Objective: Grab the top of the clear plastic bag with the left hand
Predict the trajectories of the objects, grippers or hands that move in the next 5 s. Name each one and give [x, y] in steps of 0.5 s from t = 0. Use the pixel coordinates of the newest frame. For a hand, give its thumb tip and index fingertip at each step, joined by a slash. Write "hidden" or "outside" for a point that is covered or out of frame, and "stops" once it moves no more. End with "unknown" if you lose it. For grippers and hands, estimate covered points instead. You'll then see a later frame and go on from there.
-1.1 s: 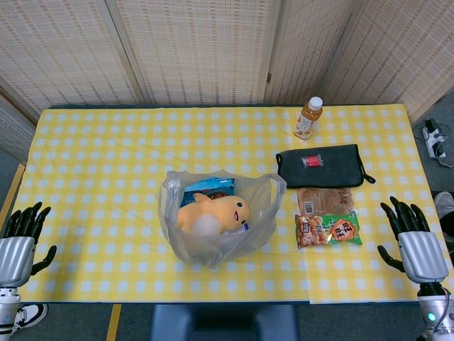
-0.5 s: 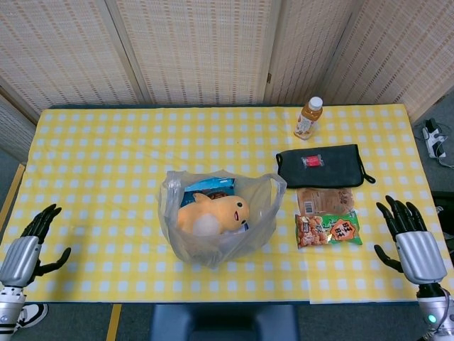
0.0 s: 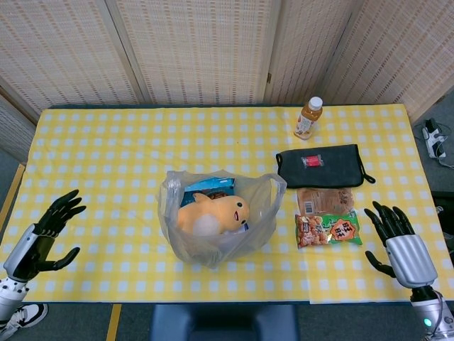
left robot hand: [79, 248]/[86, 207] [87, 244]/[107, 197] [113, 240]/[138, 198] [129, 242]/[156, 200] [146, 247]/[169, 202] [156, 252]/[179, 207] [172, 253]/[198, 200] [191, 254]/[219, 208] [206, 251]/[235, 210] [209, 247]/[233, 218] [212, 246]/[235, 215]
right robot hand: [367, 251]/[365, 209] [369, 252]/[369, 209] [372, 251]/[372, 208] [375, 252]/[376, 209] [375, 252]/[377, 209] [376, 252]/[378, 208] [375, 254]/[375, 211] [371, 256]/[372, 212] [373, 255]/[375, 211] stops

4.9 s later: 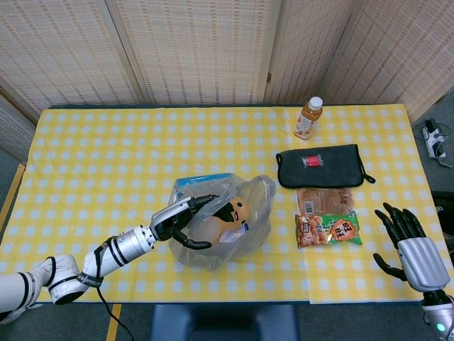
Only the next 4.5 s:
clear plastic bag: [221, 220] [221, 220] [219, 221] [219, 221] [218, 222] [218, 223] [219, 224] [220, 224] [215, 219] [211, 209]
left robot hand: [211, 245]/[233, 219] [214, 248]/[243, 200] [218, 251]/[250, 204] [227, 246]/[258, 198] [233, 245]/[268, 201] [242, 249]/[282, 210] [255, 247]/[293, 213] [260, 236]/[280, 224] [247, 210]/[245, 213] [230, 188]/[226, 191]

